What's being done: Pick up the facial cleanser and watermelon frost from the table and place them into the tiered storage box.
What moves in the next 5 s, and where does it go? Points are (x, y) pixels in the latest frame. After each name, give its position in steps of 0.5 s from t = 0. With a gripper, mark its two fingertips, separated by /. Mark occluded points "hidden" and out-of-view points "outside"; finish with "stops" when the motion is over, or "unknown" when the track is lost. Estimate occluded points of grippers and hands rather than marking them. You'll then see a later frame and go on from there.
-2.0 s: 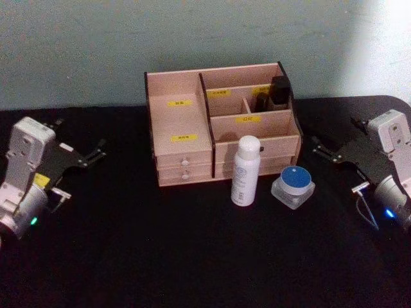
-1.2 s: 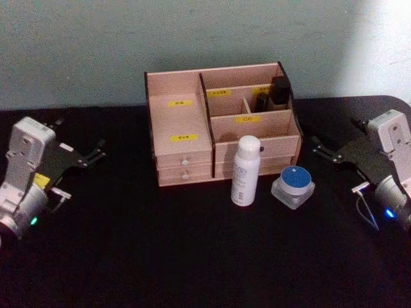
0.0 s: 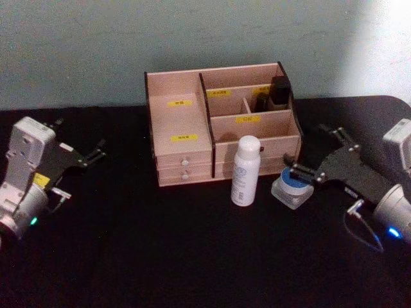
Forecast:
white spray bottle: (245, 171) (245, 171) (245, 171) (245, 171) (245, 171) (245, 171) (246, 170) (246, 170) (247, 168) (247, 166) (248, 144)
robot's right gripper: (284, 157)/(317, 129) (255, 182)/(283, 152) (247, 187)/(273, 158) (241, 181)/(267, 155) (236, 176)/(262, 152) (234, 174)/(260, 151) (233, 174)/(260, 151) (236, 170)/(256, 153) (238, 169)/(254, 155) (237, 170)/(252, 155) (241, 138)/(257, 123)

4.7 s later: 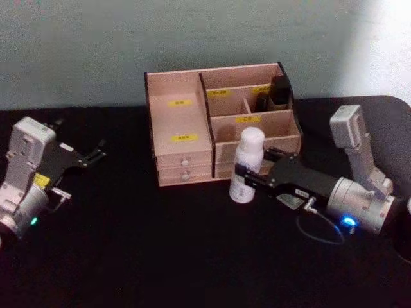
white spray bottle: (247, 165) (249, 130) (251, 95) (246, 86) (242, 77) (238, 79) (235, 83) (233, 89) (234, 91) (234, 91) (234, 96)
robot's right gripper: (239, 164)/(253, 149) (241, 120)/(257, 106) (242, 93)/(260, 80) (239, 77)/(258, 66) (234, 72)/(252, 61) (228, 75)/(246, 65) (227, 82)/(244, 72) (225, 87)/(243, 78) (226, 89)/(243, 80) (225, 89)/(244, 79) (220, 92)/(250, 77)

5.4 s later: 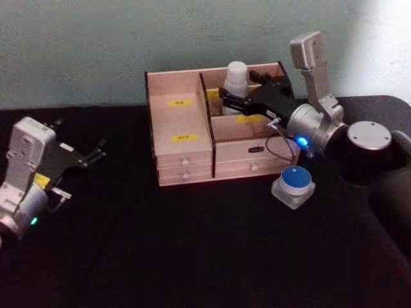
robot's right gripper: (222, 90)/(252, 73) (250, 90)/(281, 70) (290, 137)/(318, 115) (291, 179)/(318, 158) (289, 186)/(316, 165) (286, 186)/(312, 165) (285, 188)/(311, 167) (285, 190)/(310, 169) (285, 189)/(309, 170) (288, 187)/(306, 172) (287, 187)/(306, 172)

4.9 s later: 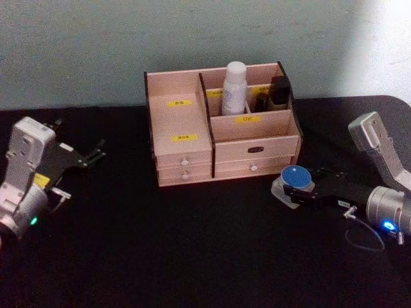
clear jar with blue lid: (293, 187) (284, 188) (248, 171) (218, 149) (198, 130) (186, 118) (180, 114) (181, 117) stops
robot's right gripper: (288, 187)/(306, 172) (280, 188)/(297, 171) (246, 172)/(260, 152) (214, 151)/(229, 129) (192, 133)/(207, 112) (179, 115)/(195, 96) (174, 114)/(190, 96) (174, 117)/(191, 101) (175, 117)/(191, 101) (173, 118)/(192, 99) (172, 120)/(195, 98)

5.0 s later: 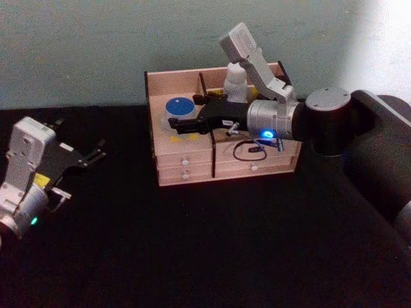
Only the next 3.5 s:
robot's right gripper: (172, 120)/(195, 98) (188, 114)/(211, 89) (257, 134)/(279, 110) (337, 113)/(373, 100) (345, 131)/(384, 121) stops

